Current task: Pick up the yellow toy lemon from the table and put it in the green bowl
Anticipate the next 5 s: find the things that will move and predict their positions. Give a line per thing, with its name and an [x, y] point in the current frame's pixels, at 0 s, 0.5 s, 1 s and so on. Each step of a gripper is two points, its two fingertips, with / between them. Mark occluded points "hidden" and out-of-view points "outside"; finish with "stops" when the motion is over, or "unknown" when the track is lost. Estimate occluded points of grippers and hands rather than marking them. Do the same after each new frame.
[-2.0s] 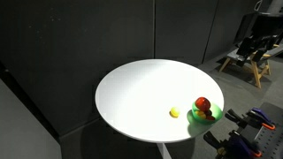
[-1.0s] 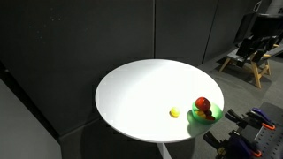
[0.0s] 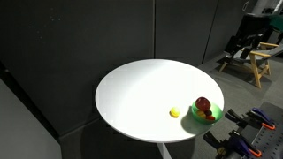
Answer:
gripper: [243, 59]/[228, 63] [234, 57]/[220, 61] [224, 56]/[210, 60] [214, 58]/[201, 62] [203, 65]/[193, 70] [196, 72]/[187, 78] [192, 76]/[184, 83] [191, 78]/[183, 85] stops

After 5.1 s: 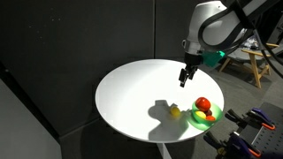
gripper: [191, 80]/[183, 86] [191, 82]/[181, 88] [187, 85]/[176, 91] [185, 90]/[174, 96] [186, 94]/[174, 100] [186, 97]/[175, 103] [186, 100]/[175, 106] [184, 102]/[173, 108] [182, 102]/[171, 108] [183, 104]/[171, 110] [183, 105]/[173, 111]

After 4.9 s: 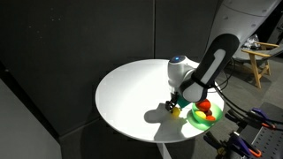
yellow toy lemon: [175, 112] [176, 110] [175, 105] [178, 99] [183, 96] [192, 98] [203, 99] [204, 104] [203, 110] [202, 113] [202, 113]
gripper: [183, 105]/[172, 111] [180, 106]/[174, 110] [178, 101]/[171, 105] [181, 95]/[174, 99] [186, 93]/[178, 97] [194, 94]/[186, 99] [205, 95]/[197, 100] [212, 97]/[204, 102] [206, 103]/[199, 108] [206, 110]/[196, 116] [206, 109]/[196, 116]

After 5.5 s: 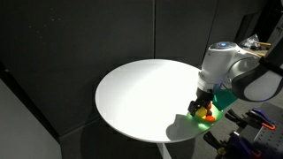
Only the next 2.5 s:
yellow toy lemon: [201, 112] [210, 116] stops
gripper: [205, 107]/[193, 115] [202, 99]/[189, 106] [213, 94]/[197, 99] [214, 92]/[197, 97] stops

